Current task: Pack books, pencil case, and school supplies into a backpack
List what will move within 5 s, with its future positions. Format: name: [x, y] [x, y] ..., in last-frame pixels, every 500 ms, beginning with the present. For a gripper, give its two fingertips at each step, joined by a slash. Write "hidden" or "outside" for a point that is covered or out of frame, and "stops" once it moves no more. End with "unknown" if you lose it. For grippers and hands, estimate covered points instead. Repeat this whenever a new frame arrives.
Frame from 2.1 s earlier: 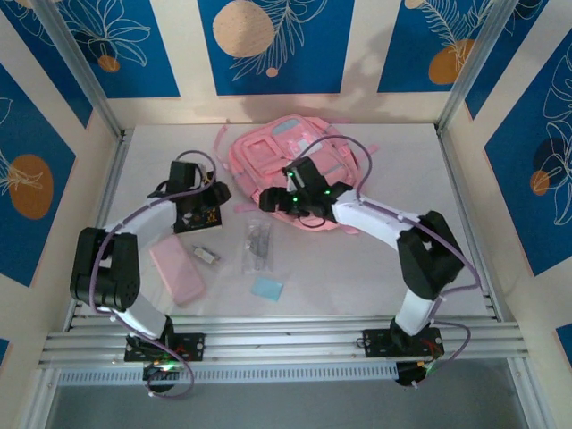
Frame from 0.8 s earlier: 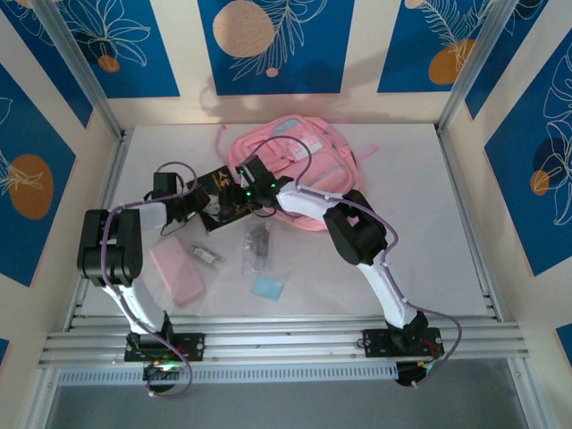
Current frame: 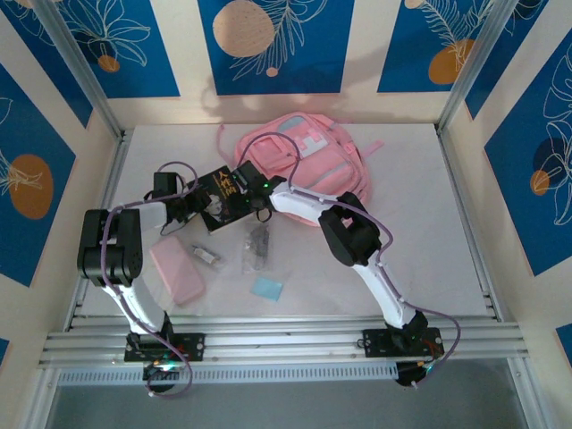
black book with yellow title: [219, 198] [219, 198] [218, 198] [218, 198] [218, 198] [234, 185] [234, 187] [232, 177] [230, 155] [238, 156] [276, 161]
robot's left gripper: [199, 208]/[209, 199] [199, 208]/[209, 200] [199, 208]/[209, 200] [200, 211]/[211, 203] [200, 212]/[213, 201] [212, 204]/[225, 190] [229, 191]/[231, 189] [216, 171]/[218, 169] [223, 158]/[224, 155] [222, 160]/[223, 157] [248, 171]/[263, 161]
robot's right gripper: [240, 198]/[259, 193] [233, 204]/[252, 198] [230, 190]/[242, 189] [240, 188]/[243, 188] [240, 188]/[241, 188] [261, 171]/[261, 172] [266, 175]/[266, 176] [266, 174]/[285, 189] [243, 170]/[253, 190] [258, 168]/[258, 169] [299, 164]/[299, 166]

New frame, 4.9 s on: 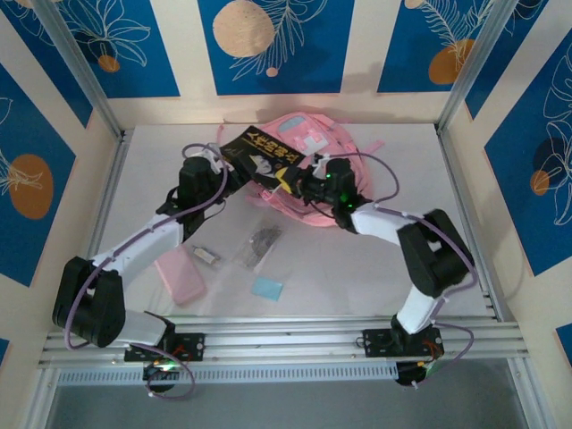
black book with yellow title: [262, 158] [334, 171] [381, 182] [389, 189] [396, 195] [395, 195] [393, 196] [342, 189] [317, 173] hidden hidden
robot's left gripper: [241, 172]/[254, 160] [291, 181]/[311, 183] [317, 180]/[335, 191] [314, 189]/[325, 197] [316, 191]/[316, 191] [312, 163]/[313, 163] [310, 150]/[310, 150] [312, 152]/[313, 152] [313, 150]/[313, 150] [313, 148]/[313, 148] [316, 163]/[321, 160]
robot's right gripper: [285, 167]/[286, 168] [372, 168]/[373, 170] [401, 200]/[402, 202] [408, 211]/[409, 213] [415, 213]/[416, 215] [413, 203]/[413, 205] [415, 213]/[415, 215] [351, 197]/[352, 198] [316, 167]/[317, 168] [325, 164]/[333, 177] [351, 182]/[376, 199]

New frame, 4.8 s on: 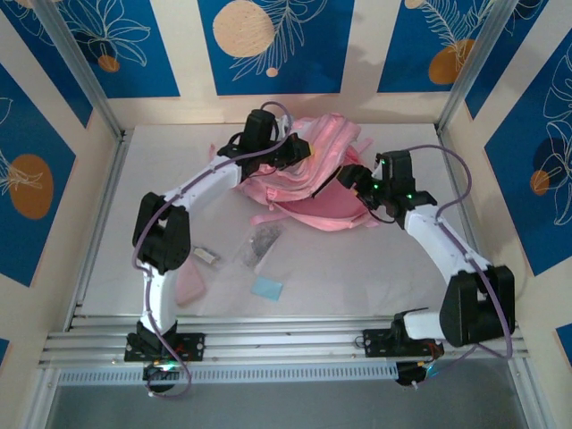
pink backpack: [301, 171] [304, 174] [303, 175] [305, 175] [309, 174] [313, 174] [314, 173] [317, 173] [321, 174] [320, 175] [314, 171]
robot's left gripper: [314, 151]/[314, 151] [298, 177]/[310, 171] [249, 211]/[260, 201] [260, 197]/[264, 193] [273, 189]/[274, 188] [278, 190]/[279, 190] [278, 188]/[278, 188] [282, 186]/[282, 186] [283, 189]/[284, 188] [280, 176]/[280, 175] [262, 191]/[274, 179]
robot's right gripper: [349, 172]/[364, 186] [347, 191]/[371, 207] [318, 203]/[343, 215] [289, 214]/[312, 220] [268, 227]/[284, 227] [287, 205]/[301, 206] [294, 198]/[298, 198] [302, 203]/[302, 203] [327, 224]/[327, 224] [358, 224]/[358, 224] [303, 208]/[303, 208]

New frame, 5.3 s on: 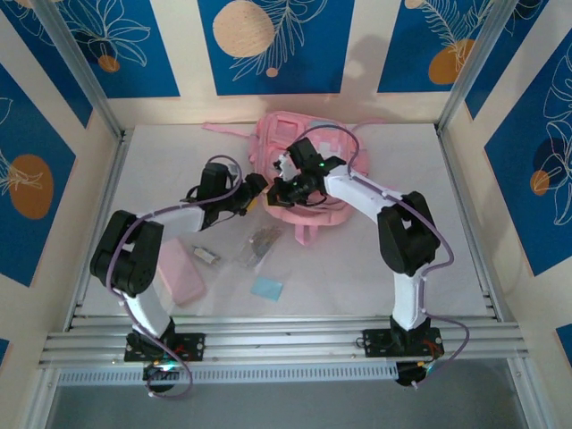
pink backpack: [310, 169] [314, 172] [320, 171] [326, 170] [332, 169] [321, 177] [323, 179] [330, 180] [326, 179] [324, 178] [322, 177]
robot's left gripper: [259, 197]/[269, 183] [280, 196]/[281, 195] [279, 198]/[280, 197] [281, 188]/[281, 187] [275, 167]/[282, 161] [243, 176]/[259, 166] [253, 199]/[263, 191] [267, 198]/[267, 197] [262, 195]/[263, 194] stops
robot's right gripper: [273, 199]/[273, 199] [284, 214]/[285, 214] [339, 217]/[339, 217] [350, 203]/[350, 203] [303, 215]/[303, 215] [271, 201]/[271, 201] [274, 209]/[274, 209] [305, 228]/[305, 228] [370, 227]/[370, 227] [365, 221]/[374, 220] [340, 197]/[361, 199]

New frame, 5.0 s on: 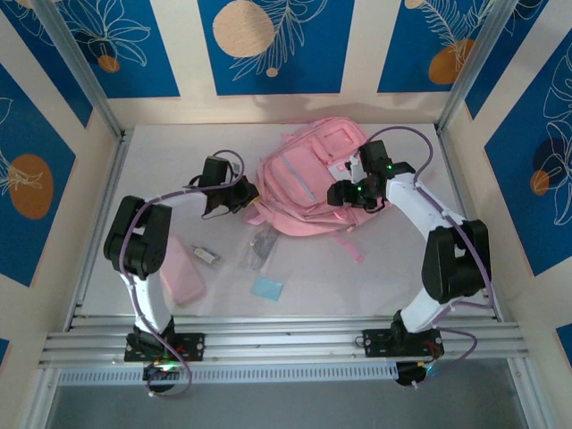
robot's right gripper: [340, 198]/[361, 199] [344, 191]/[368, 196] [316, 201]/[337, 207] [345, 203]/[367, 210] [332, 203]/[351, 212] [325, 195]/[346, 200] [341, 205]/[353, 210] [338, 206]/[346, 208] [335, 209]/[348, 210] [345, 212]/[346, 212] [330, 216]/[330, 216]

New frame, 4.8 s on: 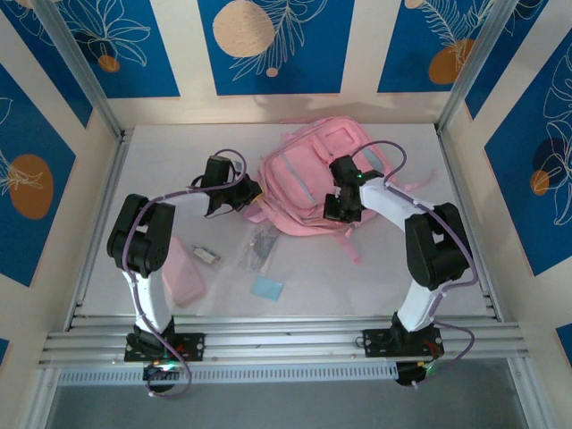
robot's left gripper: [264, 190]/[264, 190] [270, 192]/[270, 192] [261, 195]/[271, 189] [270, 197]/[285, 198] [304, 205]/[319, 210] [305, 211]/[316, 215] [303, 218]/[310, 222] [308, 219]/[308, 219] [281, 219]/[281, 219] [293, 210]/[293, 210] [312, 213]/[312, 213]
robot's right gripper: [340, 214]/[340, 214] [301, 219]/[301, 219] [336, 195]/[349, 201] [367, 191]/[379, 203] [357, 194]/[358, 194] [347, 194]/[347, 194] [347, 194]/[347, 194] [350, 193]/[350, 193] [358, 193]/[358, 194] [346, 178]/[358, 191] [330, 199]/[338, 211]

